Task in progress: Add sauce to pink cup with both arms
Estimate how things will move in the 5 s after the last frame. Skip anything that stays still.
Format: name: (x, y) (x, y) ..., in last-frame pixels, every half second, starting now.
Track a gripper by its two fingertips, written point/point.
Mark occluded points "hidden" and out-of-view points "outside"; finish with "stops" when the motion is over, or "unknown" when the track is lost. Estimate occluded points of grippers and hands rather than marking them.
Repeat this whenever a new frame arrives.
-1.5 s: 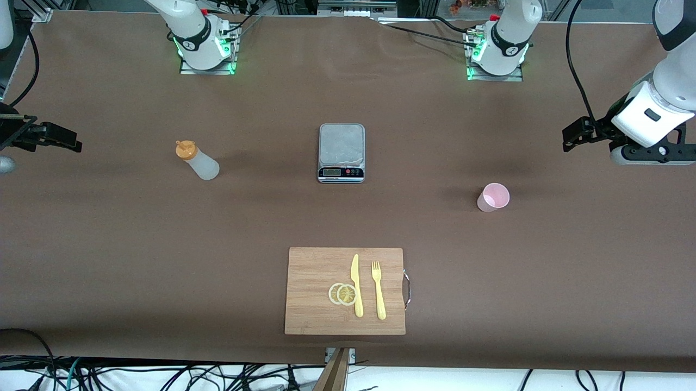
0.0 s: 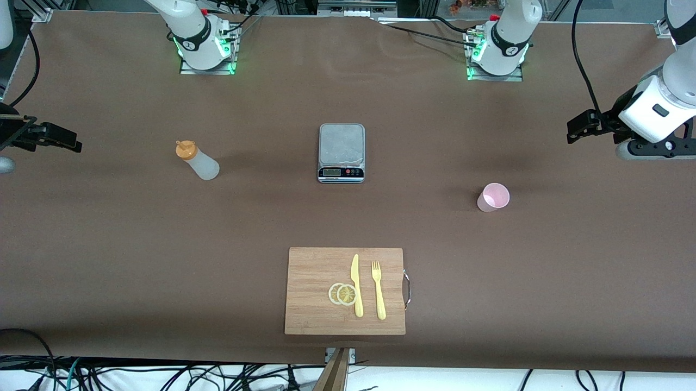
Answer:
pink cup: (494, 198) (494, 198) (494, 198) (493, 197) (492, 196) (491, 195) (453, 175) (405, 149) (369, 132) (358, 134) (347, 136)
robot's left gripper: (572, 139)/(614, 138) (575, 148)/(617, 147) (560, 162)/(599, 163) (531, 191)/(563, 200) (498, 191)/(522, 201) (503, 194)/(507, 196) (505, 195)/(506, 196) (440, 169)/(441, 170) (369, 130)/(370, 130) (351, 133)/(352, 133) (346, 133)/(358, 136)
robot's right gripper: (35, 147)/(78, 148) (35, 147)/(78, 148) (35, 147)/(78, 148) (35, 148)/(78, 149) (35, 148)/(78, 149) (36, 148)/(78, 149) (37, 149)/(79, 150) (35, 148)/(78, 150) (48, 154)/(89, 155) stops

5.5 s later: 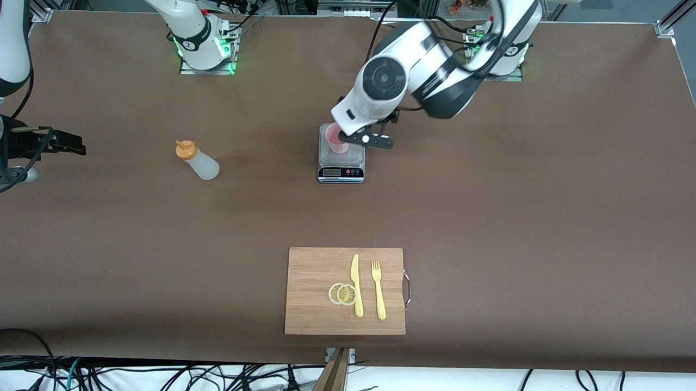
robot's left gripper: (351, 110)/(383, 116) (411, 120)/(451, 121) (503, 128)/(546, 131) (586, 137)/(628, 137) stops
robot's right gripper: (40, 156)/(82, 151) (60, 168)/(88, 149) (99, 176)/(108, 149) (139, 185)/(139, 156) (162, 179)/(158, 150) (178, 179)/(173, 150) (182, 179)/(178, 150) (193, 177)/(190, 149) (206, 179)/(202, 151) (216, 171)/(211, 144) (222, 162)/(219, 141)

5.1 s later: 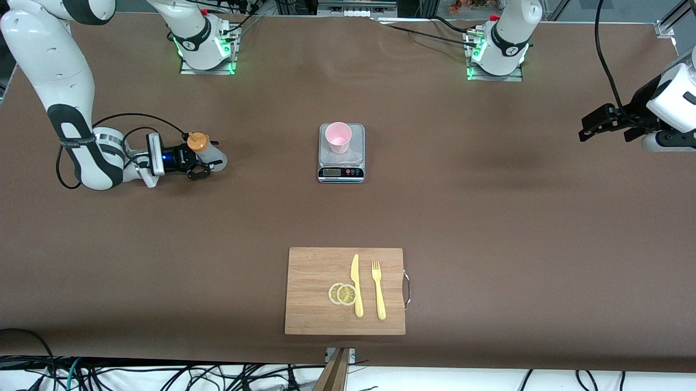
sauce bottle with orange cap: (207, 152) (200, 160) (193, 172) (221, 177) (257, 171) (273, 160) (283, 148) (291, 140) stops
robot's right gripper: (223, 160)/(220, 142) (217, 166)/(216, 154) (211, 177)/(210, 167) (238, 182)/(237, 172) (271, 177)/(270, 167) (283, 162)/(282, 152) (284, 149)/(285, 139) (287, 142)/(288, 132) (290, 138)/(292, 128) stops

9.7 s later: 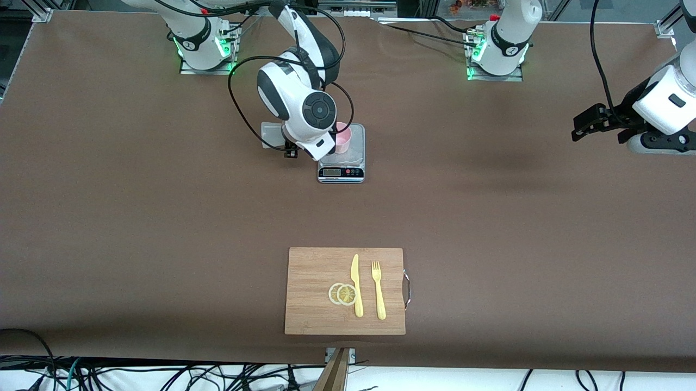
sauce bottle with orange cap: (294, 136) (290, 140) (280, 148) (269, 157) (258, 166) (234, 167) (215, 168) (209, 168) (203, 169) stops
robot's right gripper: (287, 143)/(287, 133) (283, 147)/(284, 137) (292, 147)/(292, 137) (296, 153)/(295, 143) (264, 173)/(261, 163) (241, 179)/(238, 169) (226, 173)/(223, 163) (214, 172)/(211, 162) stops

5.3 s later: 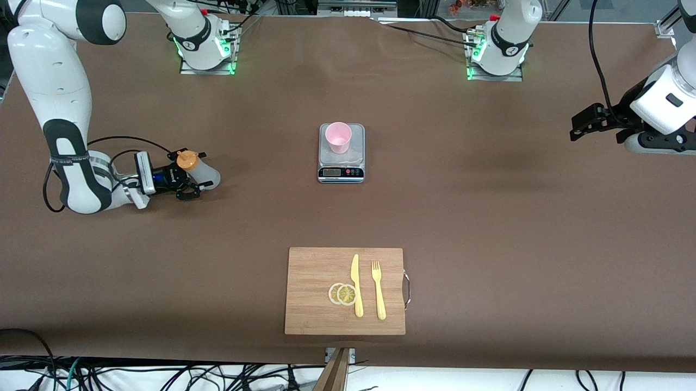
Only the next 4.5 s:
robot's right gripper: (213, 181)/(206, 155) (199, 187)/(194, 160) (148, 195)/(146, 166) (101, 212)/(104, 180) (105, 229)/(115, 198) (88, 205)/(118, 180) (45, 185)/(84, 162) outside/(41, 149) (15, 151)/(59, 144) (15, 141)/(60, 137)

